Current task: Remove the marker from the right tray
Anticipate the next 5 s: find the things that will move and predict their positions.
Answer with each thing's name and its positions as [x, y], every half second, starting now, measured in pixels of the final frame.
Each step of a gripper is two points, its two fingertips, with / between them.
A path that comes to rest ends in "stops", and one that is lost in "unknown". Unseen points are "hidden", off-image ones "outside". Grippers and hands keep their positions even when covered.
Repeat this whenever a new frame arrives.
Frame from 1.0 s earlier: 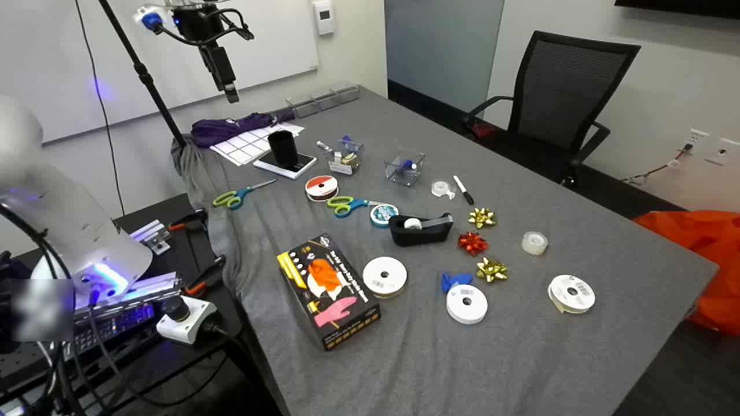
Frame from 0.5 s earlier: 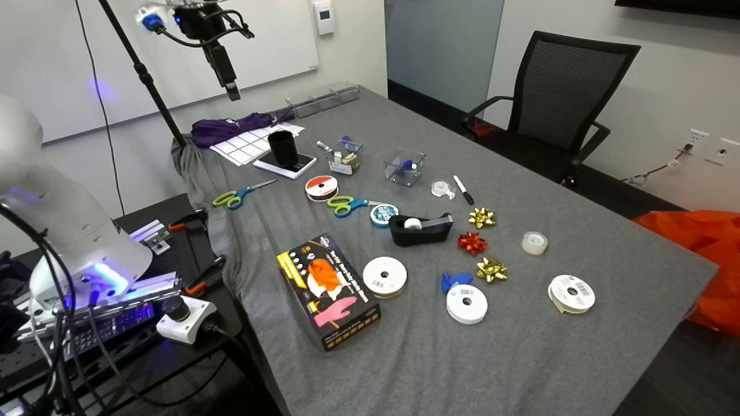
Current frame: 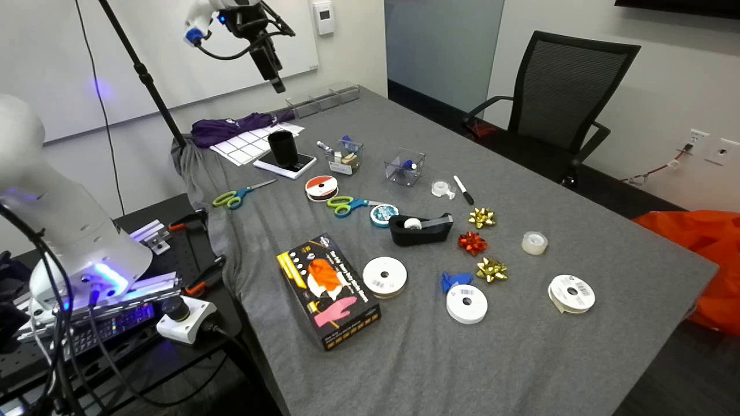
gripper: [283, 89]/[279, 70] [336, 108]/[341, 87] [359, 125]/[368, 105] [360, 125]/[369, 105] [366, 145]/[377, 125] [380, 156]/[392, 138] [390, 165]/[402, 147] [395, 166]/[408, 148] [403, 171]/[414, 157] [410, 170]/[414, 165] [410, 166]/[413, 162]

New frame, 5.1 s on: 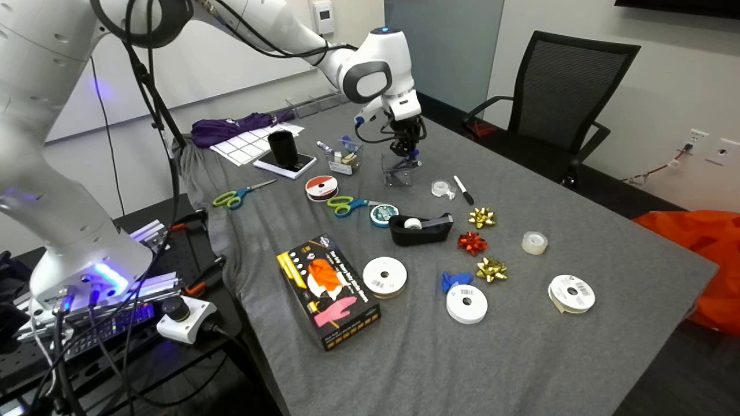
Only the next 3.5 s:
grey marker with blue cap: [404, 162] [402, 140] [389, 125] [365, 136] [353, 162] [349, 182] [347, 199] [345, 215]
gripper: [410, 164]/[413, 160] [411, 141]/[413, 137] [400, 126]/[402, 121] [373, 139]/[376, 134] [361, 167]/[363, 163] [359, 181]/[361, 177] [351, 197]/[353, 192] [348, 207]/[349, 202]

